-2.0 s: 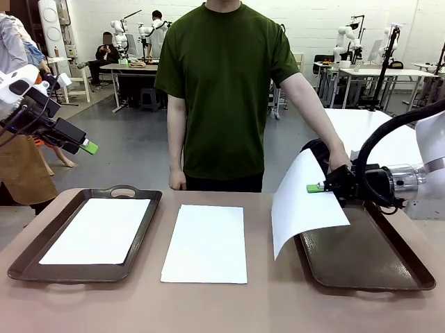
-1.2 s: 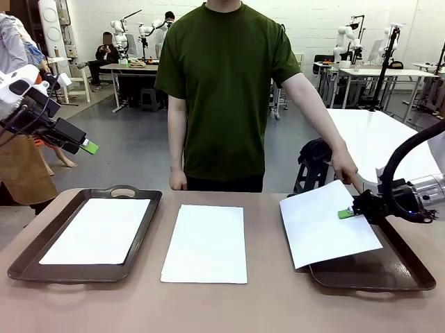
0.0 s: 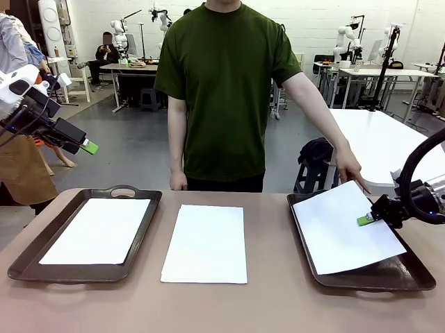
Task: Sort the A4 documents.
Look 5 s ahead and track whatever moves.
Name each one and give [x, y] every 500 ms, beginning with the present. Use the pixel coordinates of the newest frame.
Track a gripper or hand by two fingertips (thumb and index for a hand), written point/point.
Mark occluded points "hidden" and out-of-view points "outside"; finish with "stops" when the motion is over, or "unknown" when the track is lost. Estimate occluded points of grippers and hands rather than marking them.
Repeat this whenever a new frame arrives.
white A4 sheet: [346, 229] [348, 233] [356, 235] [357, 237] [358, 238] stops
hand on the right: [344, 182]/[370, 193] [343, 183]/[369, 192] [343, 183]/[369, 191] [343, 183]/[369, 192] [345, 183]/[370, 192] [344, 183]/[370, 192] [343, 183]/[368, 192] [332, 183]/[354, 192] [284, 184]/[292, 189] [262, 186]/[266, 189] [259, 189]/[264, 191]
robot's right gripper: [359, 225]/[358, 224] [365, 228]/[359, 219] [376, 231]/[366, 217] [383, 230]/[368, 215] [390, 229]/[371, 216] [394, 230]/[374, 218] [394, 230]/[373, 218] [394, 230]/[374, 218] [394, 230]/[374, 218] [392, 179]/[383, 170] [381, 163]/[387, 159]

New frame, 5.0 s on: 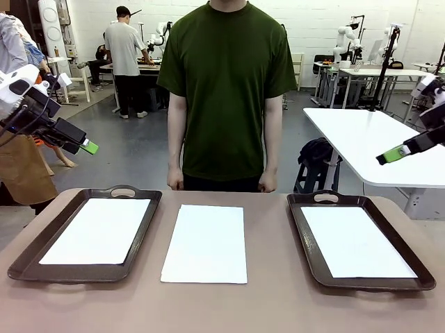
white A4 sheet: [208, 243] [208, 243] [208, 243] [206, 216] [203, 168] [206, 147] [212, 134] [218, 137] [216, 153] [209, 152] [212, 155]
hand on the left: [181, 189]/[176, 190] [185, 189]/[179, 191] [192, 210]/[172, 214] [189, 193]/[178, 193] [187, 159]/[187, 163] [187, 147]/[199, 155] [190, 138]/[194, 150] [196, 139]/[182, 152] [193, 148]/[183, 157] [189, 156]/[189, 167] [182, 151]/[180, 156]
hand on the right: [259, 189]/[264, 191] [259, 189]/[264, 191] [241, 196]/[250, 211] [235, 185]/[245, 194] [231, 160]/[233, 162] [237, 149]/[227, 154] [243, 138]/[238, 151] [242, 139]/[251, 149] [240, 143]/[248, 150] [225, 122]/[227, 131] [234, 143]/[241, 146]
robot's right gripper: [381, 163]/[387, 159] [366, 156]/[373, 154] stops

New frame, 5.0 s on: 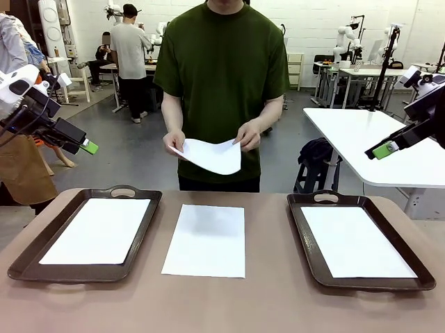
white A4 sheet: [212, 155] [201, 180] [194, 185] [201, 181] [204, 178] [204, 177] [207, 176] [213, 176] [216, 177] stops
hand on the left: [182, 151]/[180, 156] [171, 175]/[164, 176] [165, 176]/[159, 176] [172, 172]/[165, 172] [176, 170]/[169, 171] [175, 169]/[169, 171] [178, 169]/[172, 170] [184, 169]/[177, 171] [186, 170]/[179, 171] stops
hand on the right: [234, 143]/[241, 146] [319, 184]/[339, 191] [322, 182]/[341, 191] [328, 183]/[348, 193] [332, 184]/[352, 194] stops
robot's right gripper: [368, 157]/[375, 156] [368, 157]/[375, 156] [368, 157]/[375, 156] [366, 158]/[373, 156] [327, 170]/[334, 152] [289, 192]/[287, 167] [265, 191]/[261, 166] [245, 187]/[241, 161] [239, 184]/[237, 158] [234, 195]/[232, 173] [230, 186]/[229, 175]

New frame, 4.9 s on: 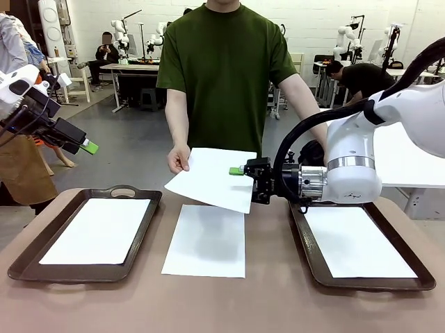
white A4 sheet: [218, 178] [217, 179] [215, 182] [220, 185] [230, 187] [239, 189] [267, 192] [305, 194] [330, 205] [345, 222] [354, 233]
hand on the left: [188, 170]/[181, 171] [187, 169]/[180, 171] [186, 170]/[178, 176] [185, 174]/[177, 181] [184, 180]/[177, 185] [183, 186]/[176, 189] [181, 188]/[175, 190] stops
robot's right gripper: [230, 187]/[229, 174] [229, 182]/[229, 181] [229, 183]/[229, 183] [229, 183]/[229, 183] [229, 183]/[229, 183] [230, 183]/[230, 183] [307, 178]/[307, 177] [321, 181]/[321, 180] [343, 203]/[343, 203] [355, 227]/[355, 227] [366, 230]/[365, 230]

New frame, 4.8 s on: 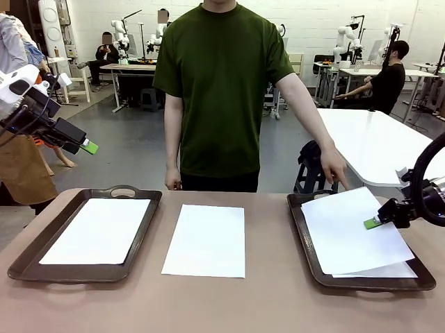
hand on the right: [331, 182]/[350, 191] [332, 183]/[350, 191] [333, 183]/[351, 191] [334, 183]/[353, 191] [335, 183]/[355, 193] [335, 182]/[356, 193] [304, 182]/[317, 191] [261, 183]/[265, 187] [257, 185]/[261, 190] stops
robot's right gripper: [364, 227]/[364, 227] [363, 231]/[363, 231] [364, 235]/[364, 235] [366, 235]/[362, 231] [380, 228]/[368, 222] [393, 222]/[376, 218] [395, 221]/[376, 216] [395, 221]/[376, 216] [395, 221]/[376, 216] [395, 213]/[377, 209] [400, 151]/[396, 157]

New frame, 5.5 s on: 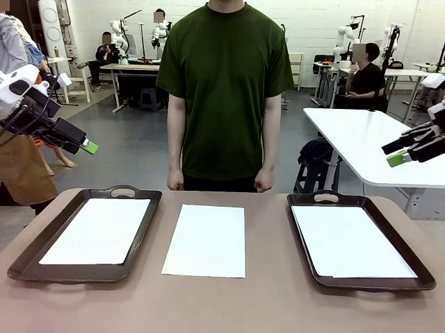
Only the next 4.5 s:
white A4 sheet: [208, 241] [208, 241] [208, 241] [211, 239] [211, 182] [205, 129] [203, 121] [203, 118] [204, 115] [204, 114]
hand on the left: [181, 189]/[176, 190] [181, 194]/[175, 199] [180, 199]/[175, 208] [190, 204]/[181, 210] [189, 166]/[190, 174] [179, 122]/[193, 137] [174, 114]/[191, 130] [173, 114]/[191, 128] stops
hand on the right: [256, 187]/[261, 191] [251, 193]/[256, 200] [247, 198]/[252, 208] [245, 201]/[249, 211] [244, 167]/[238, 176] [238, 131]/[225, 142] [236, 124]/[220, 136] [238, 121]/[222, 133] [240, 119]/[225, 130] [241, 118]/[227, 128]
robot's right gripper: [384, 153]/[388, 163] [383, 165]/[388, 174] stops

